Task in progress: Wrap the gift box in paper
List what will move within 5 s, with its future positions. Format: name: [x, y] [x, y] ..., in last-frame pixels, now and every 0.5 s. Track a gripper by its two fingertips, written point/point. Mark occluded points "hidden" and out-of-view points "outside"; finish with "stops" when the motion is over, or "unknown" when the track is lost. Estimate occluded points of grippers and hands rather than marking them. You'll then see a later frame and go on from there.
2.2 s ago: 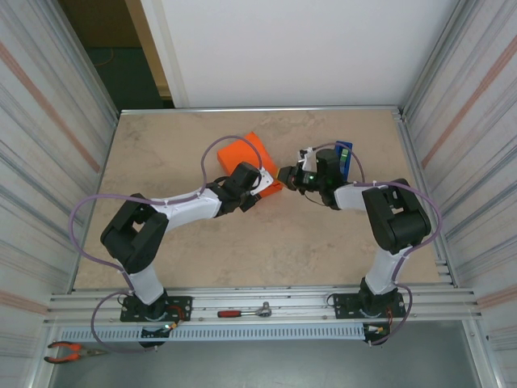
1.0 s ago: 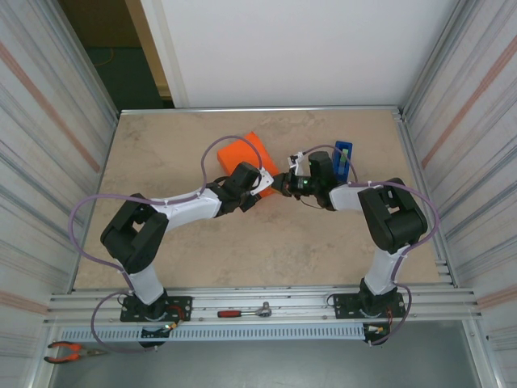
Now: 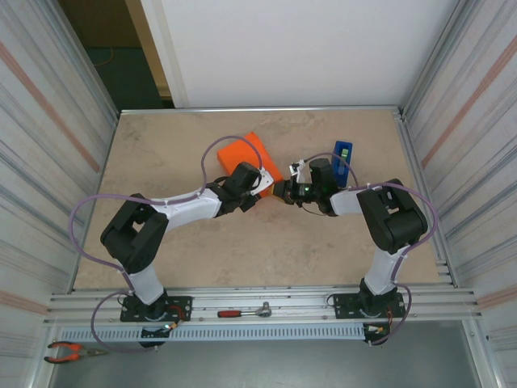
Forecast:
robot's left gripper: [247, 184]/[254, 194] [247, 184]/[254, 194] [248, 184]/[254, 194] [248, 184]/[254, 194] [248, 184]/[254, 194] [248, 184]/[254, 194] [248, 184]/[254, 194] [248, 184]/[254, 194] [248, 184]/[254, 194] [246, 184]/[254, 194] [233, 163]/[246, 172]
robot's right gripper: [269, 191]/[270, 192] [269, 191]/[269, 192] [265, 190]/[265, 191] [266, 193]/[267, 193] [268, 193]/[268, 193] [263, 189]/[263, 189] [265, 190]/[265, 190] [269, 187]/[269, 187] [261, 177]/[261, 177] [261, 179]/[261, 179] [265, 168]/[266, 169]

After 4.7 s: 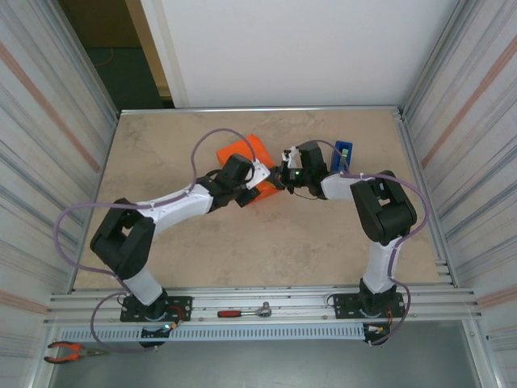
orange paper-wrapped gift box: [250, 169] [250, 170] [250, 169] [249, 168] [249, 169] [250, 170] [252, 166] [255, 177] stops
robot's left gripper: [246, 179]/[254, 189] [222, 162]/[238, 169] [201, 167]/[218, 163] [209, 169]/[224, 160] [215, 166]/[228, 154] [225, 155]/[228, 152] [235, 141]/[236, 140] [239, 163]/[240, 163] [241, 171]/[242, 172] [221, 160]/[237, 162] [208, 167]/[231, 167]
robot's right gripper: [262, 178]/[262, 178] [269, 176]/[270, 176] [264, 206]/[264, 206] [261, 195]/[261, 195] [277, 149]/[284, 155] [271, 169]/[276, 175] [279, 159]/[285, 167] [284, 168]/[294, 176] [279, 172]/[294, 179] [265, 167]/[281, 171] [264, 164]/[280, 168]

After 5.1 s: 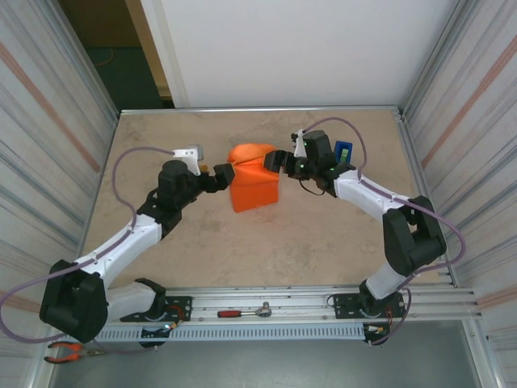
robot's left gripper: [208, 166]/[231, 165] [213, 155]/[239, 154] [218, 175]/[245, 178] [220, 180]/[247, 184] [223, 164]/[250, 168] [222, 164]/[248, 167] [223, 163]/[239, 165] [229, 162]/[233, 162] [236, 167]/[236, 167] [229, 166]/[248, 168] [224, 175]/[245, 175]
robot's right gripper: [265, 161]/[282, 165] [268, 154]/[287, 159] [271, 170]/[290, 173] [280, 162]/[299, 165] [272, 170]/[291, 173] [261, 162]/[280, 164] [255, 164]/[272, 164] [260, 165]/[273, 165] [267, 172]/[279, 172] [269, 174]/[278, 175] [269, 175]/[276, 176]

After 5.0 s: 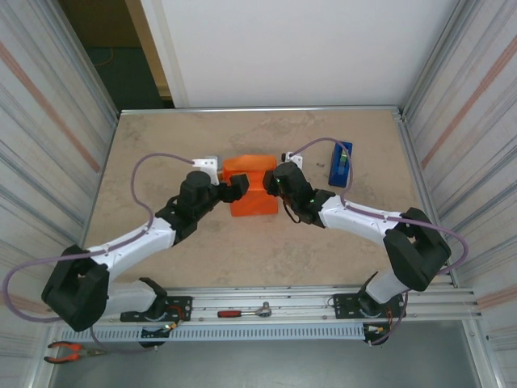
robot's left gripper: [224, 174]/[244, 175] [228, 172]/[246, 173] [229, 172]/[242, 171] [229, 172]/[242, 172] [226, 173]/[240, 173] [216, 168]/[236, 170] [218, 181]/[232, 182] [224, 175]/[229, 175] [226, 171]/[227, 171] [227, 167]/[229, 167] [226, 162]/[237, 162]
robot's right gripper: [269, 175]/[276, 176] [268, 175]/[274, 176] [270, 174]/[290, 176] [263, 174]/[281, 174] [265, 171]/[273, 170] [265, 170]/[271, 170] stops

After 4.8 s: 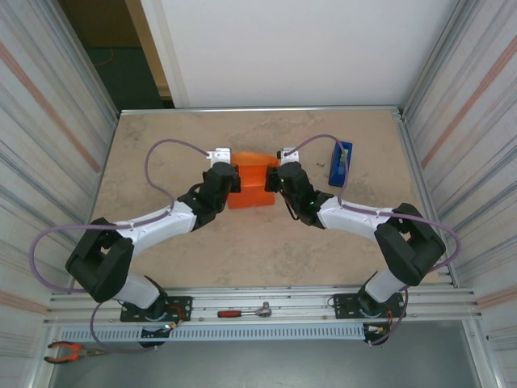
robot's left gripper: [225, 166]/[233, 166] [233, 155]/[236, 155] [201, 146]/[222, 145] [211, 170]/[231, 171] [216, 169]/[229, 169] [219, 167]/[227, 167] [221, 165]/[229, 166] [223, 166]/[230, 166] stops
robot's right gripper: [270, 167]/[271, 167] [267, 168]/[267, 168] [267, 168]/[267, 168] [267, 168]/[267, 168] [266, 168]/[266, 168] [257, 173]/[271, 171] [269, 161]/[298, 163] [267, 174]/[295, 175] [269, 170]/[274, 170] [271, 169]/[271, 169] [272, 167]/[276, 167]

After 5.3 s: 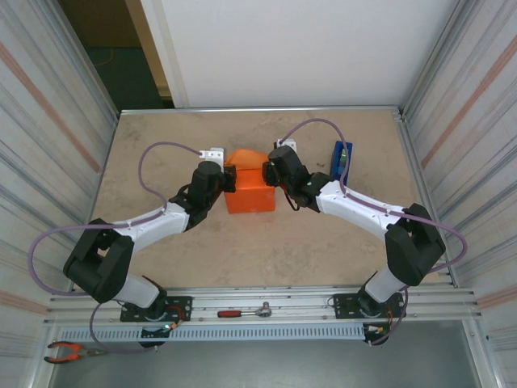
robot's left gripper: [226, 166]/[232, 166] [225, 165]/[234, 166] [213, 150]/[234, 151] [216, 167]/[229, 168] [227, 168]/[232, 169] [226, 164]/[234, 165] [230, 156]/[232, 156] [227, 152]/[233, 152] [218, 155]/[231, 156] [229, 164]/[230, 164] [227, 167]/[241, 168]
robot's right gripper: [269, 166]/[278, 166] [267, 172]/[289, 173] stops

